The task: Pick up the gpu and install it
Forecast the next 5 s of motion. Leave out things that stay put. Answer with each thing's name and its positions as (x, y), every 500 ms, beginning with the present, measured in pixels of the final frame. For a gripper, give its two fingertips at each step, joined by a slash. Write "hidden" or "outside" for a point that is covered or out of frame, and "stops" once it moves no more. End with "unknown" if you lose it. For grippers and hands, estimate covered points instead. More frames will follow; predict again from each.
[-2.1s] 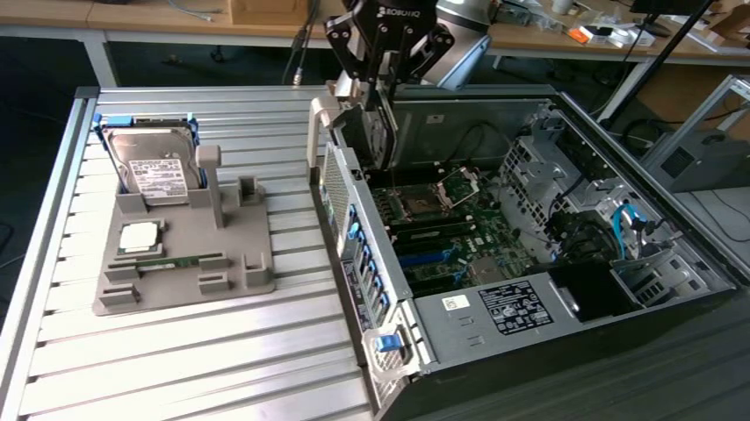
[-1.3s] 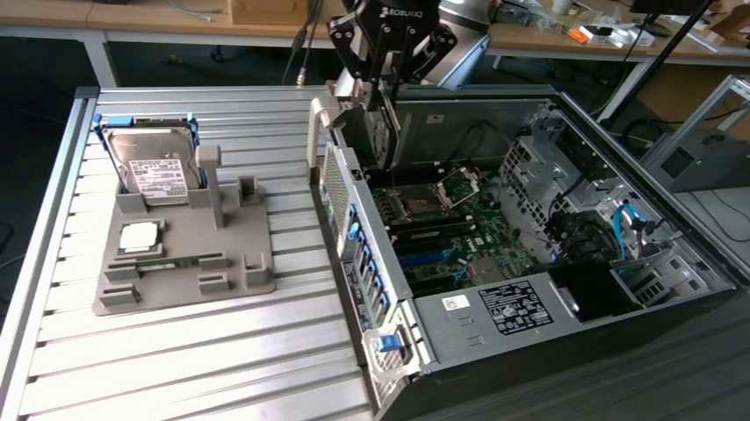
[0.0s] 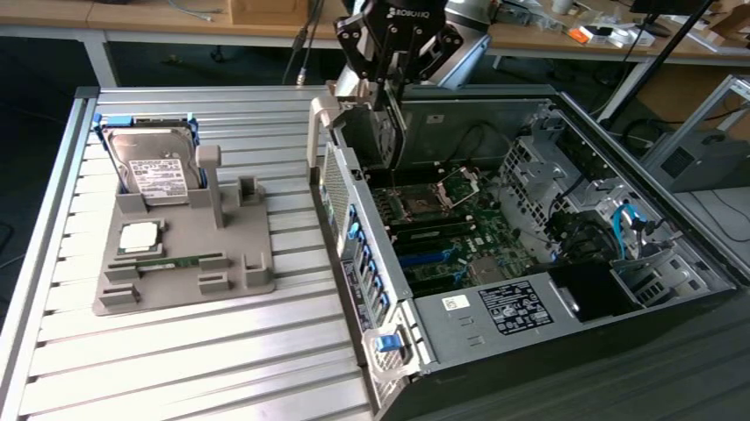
graphics card: (387, 125) (389, 125) (391, 126) (394, 126) (396, 126) (398, 127) (400, 127) (402, 128) (405, 129) stops
black robot gripper: (379, 111)/(395, 111) (381, 111)/(397, 111) (383, 111)/(399, 112) (386, 111)/(401, 112) (387, 111)/(403, 112) (388, 111)/(405, 113) (390, 112)/(407, 113) (393, 113)/(409, 114) (395, 114)/(412, 115) stops

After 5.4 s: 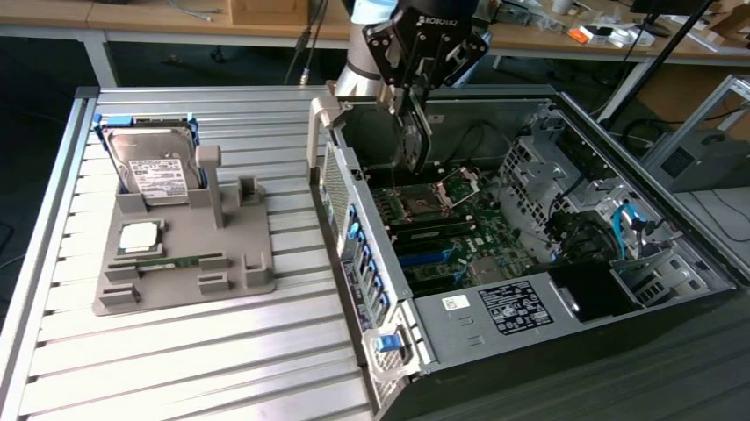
graphics card: (411, 132) (413, 133) (416, 135) (419, 137) (422, 138) (425, 139) (428, 140) (430, 140) stops
black robot gripper: (403, 117)/(418, 118) (405, 118)/(421, 119) (407, 120)/(423, 121) (411, 122)/(426, 123) (414, 123)/(429, 124) (417, 124)/(432, 125) (420, 124)/(435, 126) (423, 125)/(438, 127) stops

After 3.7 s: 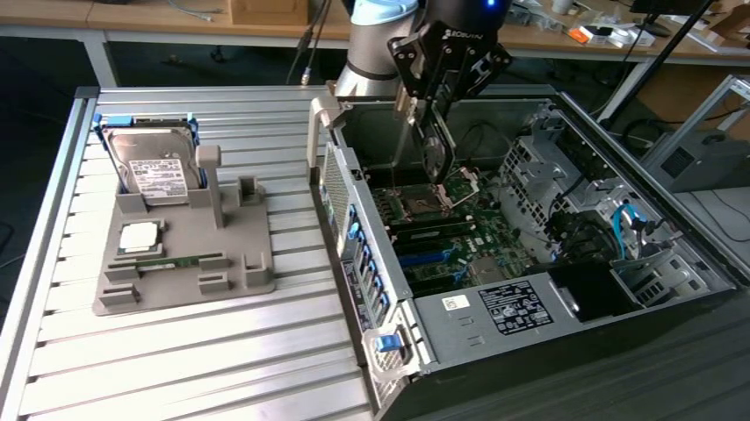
graphics card: (431, 140) (432, 141) (434, 141) (435, 142) (436, 143) (438, 143) (439, 144) (441, 144) (443, 145) stops
black robot gripper: (424, 125)/(439, 127) (425, 126)/(441, 128) (427, 126)/(442, 129) (428, 127)/(443, 129) (429, 127)/(444, 130) (431, 128)/(446, 130) (432, 129)/(448, 131) (434, 130)/(449, 131) (436, 131)/(451, 132) stops

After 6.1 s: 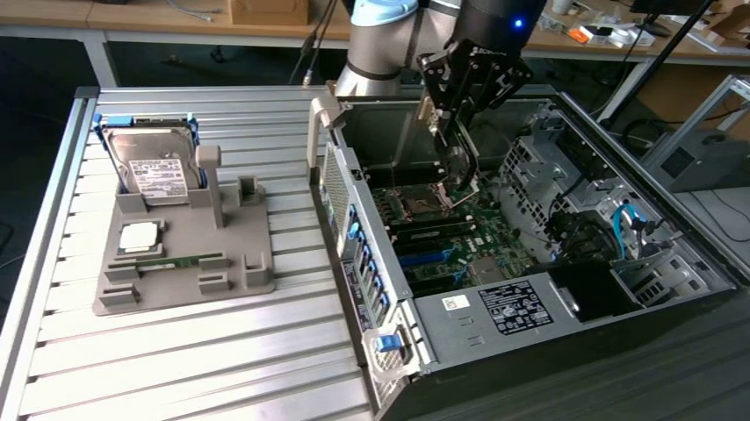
graphics card: (454, 147) (457, 148) (460, 148) (462, 149) (464, 149) (465, 150) stops
black robot gripper: (445, 136)/(461, 137) (448, 137)/(463, 138) (451, 137)/(466, 139) (453, 138)/(468, 139) (454, 139)/(469, 140) (456, 139)/(471, 141) (457, 140)/(472, 141) stops

